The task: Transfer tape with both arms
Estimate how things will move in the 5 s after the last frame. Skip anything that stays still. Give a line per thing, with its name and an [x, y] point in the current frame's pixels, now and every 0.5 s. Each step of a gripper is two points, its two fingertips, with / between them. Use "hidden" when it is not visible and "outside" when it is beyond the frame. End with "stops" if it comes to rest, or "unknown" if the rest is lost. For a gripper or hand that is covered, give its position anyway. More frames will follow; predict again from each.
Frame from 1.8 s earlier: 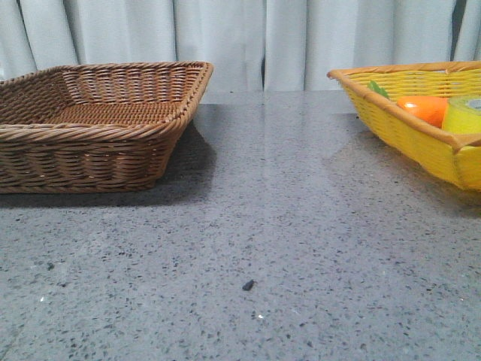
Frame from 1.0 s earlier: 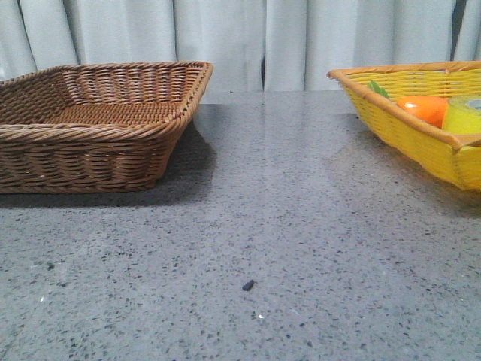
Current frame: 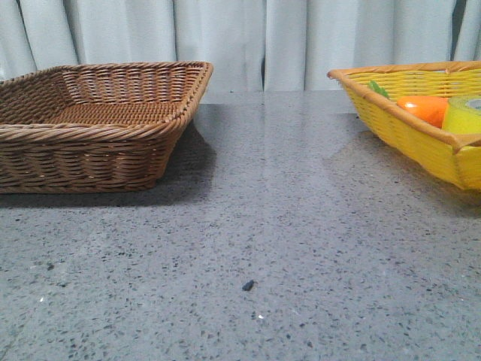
yellow tape roll: [479, 124] [479, 124] [479, 124] [479, 124] [479, 124] [479, 124] [479, 124] hidden [464, 47] [363, 93] [311, 171]
robot's right gripper: outside outside outside outside outside outside outside [477, 159]/outside [461, 84]/[472, 83] [307, 106]/[317, 104] [275, 172]/[295, 167]

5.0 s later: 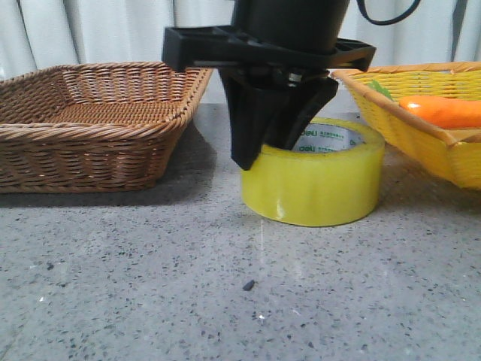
yellow tape roll: [311, 171] [311, 171] [311, 171] [311, 171] [311, 171] [311, 171] [310, 171] [272, 87] [178, 25] [93, 78] [99, 111]
robot's left gripper: outside outside outside [237, 8]/outside [339, 111]/[396, 118] [356, 174]/[411, 190] [368, 197]/[392, 206] [367, 120]/[385, 125] [206, 5]/[218, 7] [156, 116]/[168, 119] [153, 123]/[173, 127]
robot's right gripper: [275, 172]/[295, 167] [282, 97]/[296, 95] outside outside stops

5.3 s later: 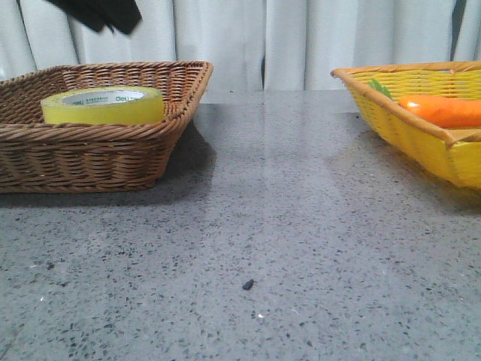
robot's left gripper: [132, 46]/[153, 47] outside outside stops

